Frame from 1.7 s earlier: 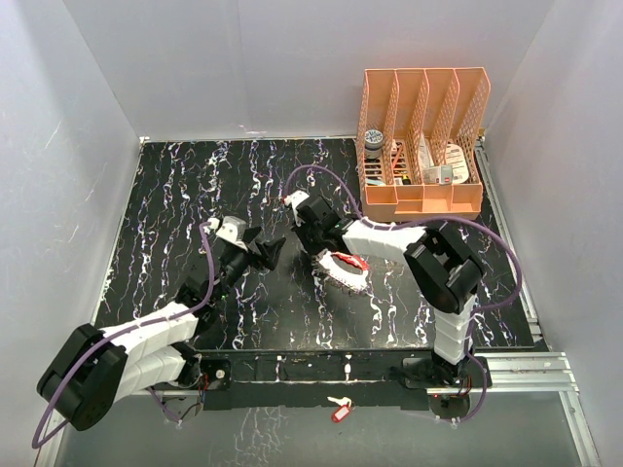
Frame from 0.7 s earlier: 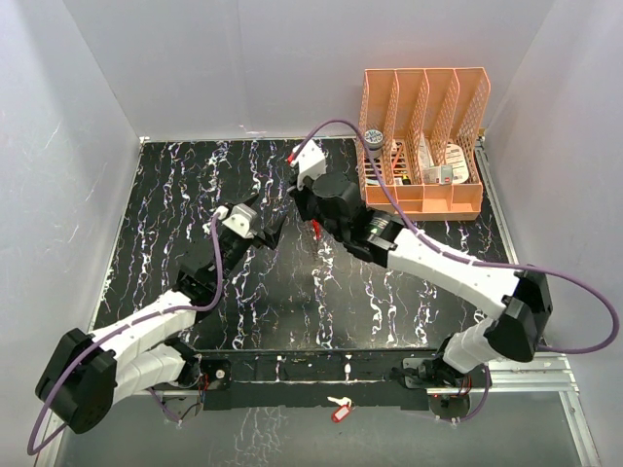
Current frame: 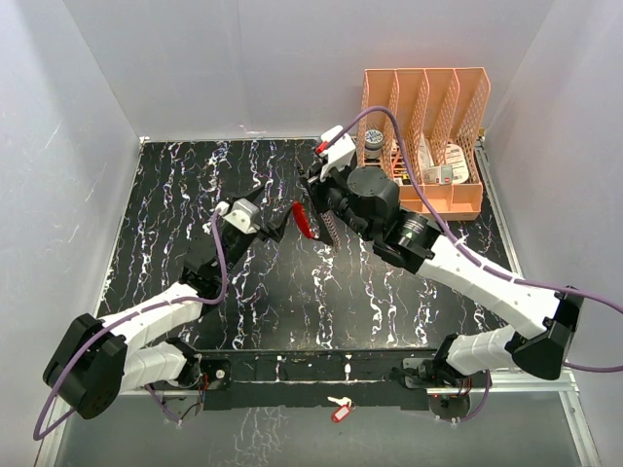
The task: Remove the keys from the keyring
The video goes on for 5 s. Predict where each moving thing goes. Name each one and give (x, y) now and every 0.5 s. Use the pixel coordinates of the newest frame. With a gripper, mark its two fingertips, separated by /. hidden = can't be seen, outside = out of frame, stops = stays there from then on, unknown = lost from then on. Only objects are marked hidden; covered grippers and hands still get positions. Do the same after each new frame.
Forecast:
metal keyring plate with red handle: (316, 223) (320, 226) (318, 227) (306, 221) (305, 221) (310, 229) (309, 226) (300, 220) (301, 219) (300, 218) (289, 206)
robot's left gripper: (266, 186)/(292, 205) (288, 182)/(309, 208) (295, 184)/(313, 211) (288, 182)/(308, 209) (289, 186)/(308, 212) (305, 192)/(317, 210) (309, 196)/(314, 205) (306, 196)/(311, 204) (304, 195)/(313, 209) (302, 201)/(309, 211) (299, 193)/(300, 195)

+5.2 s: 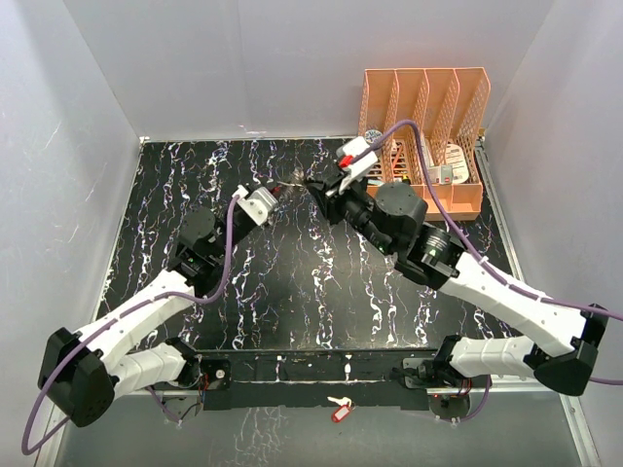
metal keyring plate with red handle: (282, 187) (268, 164) (271, 171) (275, 190) (278, 197) (278, 197) (279, 197) (279, 196) (284, 197) (271, 201) (323, 228)
key with black tag: (309, 182) (285, 176) (290, 183) (288, 204) (288, 214) (290, 213) (288, 214) (290, 201) (299, 175) (308, 198) (313, 202)
robot's left gripper: (288, 177)/(289, 179) (272, 160)/(274, 162) (276, 165)/(278, 167) (287, 183)/(288, 186) (291, 191)/(292, 193) (291, 190)/(292, 193) (291, 190)/(292, 193) (287, 185)/(289, 187) (277, 185)/(289, 202) (259, 169)/(278, 187) (278, 179)/(292, 203)
robot's right gripper: (307, 185)/(314, 180) (311, 196)/(325, 187) (306, 228)/(326, 207) (295, 226)/(313, 201) (289, 224)/(304, 198) (285, 223)/(294, 207) (277, 220)/(284, 204) (279, 212)/(281, 209) (294, 180)/(297, 177) (307, 211)/(310, 208) (311, 213)/(315, 211)

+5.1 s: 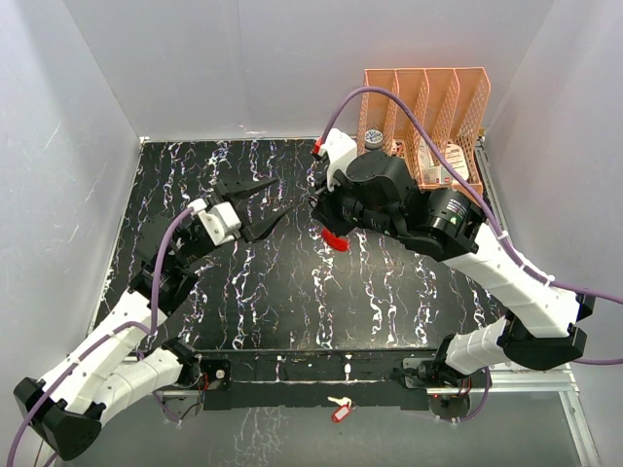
metal keyring plate with red handle: (331, 232) (328, 233) (330, 229) (330, 229) (327, 227) (321, 236) (310, 234) (311, 225) (309, 213) stops
robot's left gripper: (278, 180)/(292, 203) (288, 188)/(298, 208) (300, 193)/(307, 210) (308, 195)/(312, 202) (312, 195)/(315, 203) (315, 196)/(319, 204) (321, 199)/(322, 202) (319, 191)/(320, 193) (312, 181)/(313, 183) (306, 182)/(307, 183) (305, 177)/(306, 178)

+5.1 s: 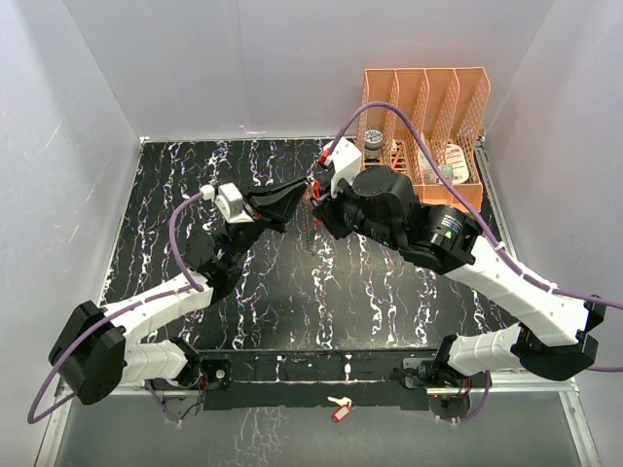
metal keyring plate with red handle: (311, 214) (308, 209) (306, 202) (309, 216) (317, 228) (317, 231) (328, 198) (320, 195) (315, 198) stops
key with black tag: (314, 201) (316, 197) (316, 191) (316, 192) (320, 193) (320, 197) (325, 163) (323, 160) (319, 161) stops
robot's left gripper: (305, 177)/(306, 178) (306, 175)/(307, 176) (303, 175)/(305, 176) (307, 185)/(308, 186) (314, 191)/(315, 192) (320, 200)/(321, 202) (316, 195)/(323, 210) (283, 181)/(298, 197) (251, 169)/(268, 183) (291, 174)/(302, 190) (289, 175)/(298, 188)
robot's right gripper: (313, 211)/(316, 209) (314, 207)/(318, 205) (316, 201)/(319, 198) (319, 204)/(322, 202) (321, 202)/(324, 199) (320, 198)/(323, 195) (324, 168)/(328, 165) (322, 166)/(326, 163) (319, 167)/(323, 164) stops

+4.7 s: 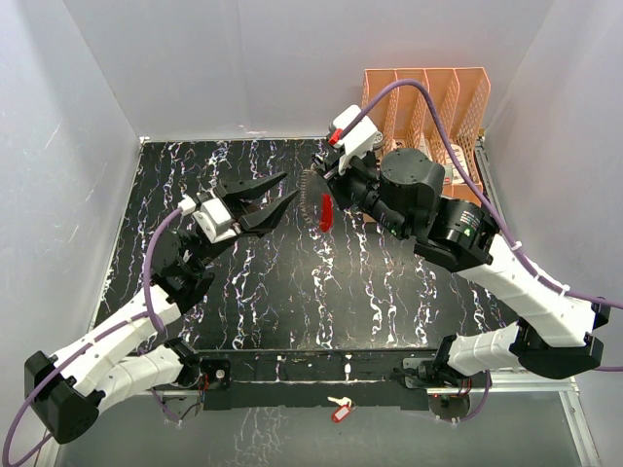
metal keyring plate with red handle: (315, 200) (315, 197) (316, 197) (312, 201) (311, 217) (311, 236) (313, 246) (318, 247) (315, 243) (312, 234) (314, 231)
key with black tag: (317, 160) (317, 160) (316, 160) (314, 162) (313, 180) (312, 202) (314, 211) (314, 208) (313, 202) (310, 193) (305, 189)
robot's left gripper: (288, 174)/(298, 188) (289, 176)/(298, 188) (289, 176)/(298, 188) (284, 170)/(294, 181) (284, 169)/(293, 180) (278, 168)/(288, 178) (272, 170)/(281, 178) (258, 173)/(266, 183) (268, 185)/(274, 193) (275, 189)/(284, 208) (286, 190)/(297, 214)
robot's right gripper: (317, 166)/(320, 163) (316, 166)/(320, 163) (316, 166)/(319, 163) (314, 168)/(317, 165) (309, 175)/(312, 172) (309, 202)/(311, 198) (321, 220)/(323, 215) (313, 217)/(315, 212) (311, 210)/(313, 206) (309, 200)/(311, 195) (303, 193)/(305, 189)

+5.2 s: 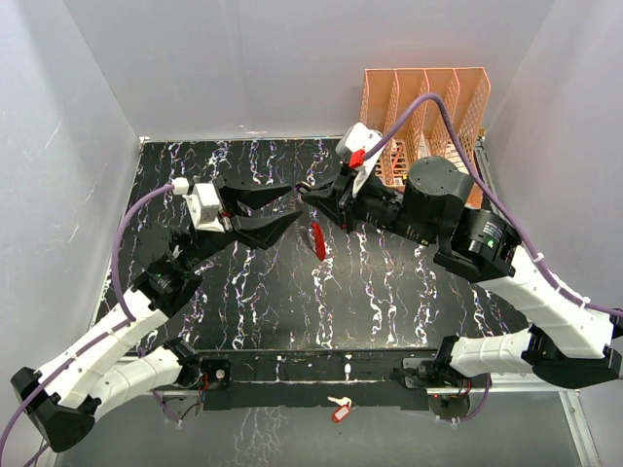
metal keyring plate with red handle: (311, 231) (297, 219) (308, 221) (321, 222) (308, 226) (294, 230) (291, 228) (286, 224) (276, 215) (263, 215) (270, 234)
key with black tag: (303, 188) (302, 189) (302, 189) (302, 189) (304, 189) (306, 190) (303, 190) (300, 190) (315, 179) (334, 162) hidden
robot's left gripper: (292, 187)/(302, 208) (294, 184)/(301, 197) (294, 185)/(297, 191) (301, 189)/(302, 193) (301, 191)/(302, 193) (291, 193)/(292, 194) (284, 193)/(285, 195) (284, 188)/(285, 190) (272, 174)/(274, 175) (261, 189)/(262, 189) (247, 207)/(249, 207)
robot's right gripper: (301, 194)/(304, 190) (299, 196)/(301, 192) (299, 197)/(301, 193) (299, 197)/(301, 193) (300, 195)/(302, 192) (307, 195)/(309, 191) (302, 195)/(305, 191) (292, 201)/(295, 197) (305, 195)/(308, 192) (334, 171)/(337, 170) (318, 197)/(320, 196)

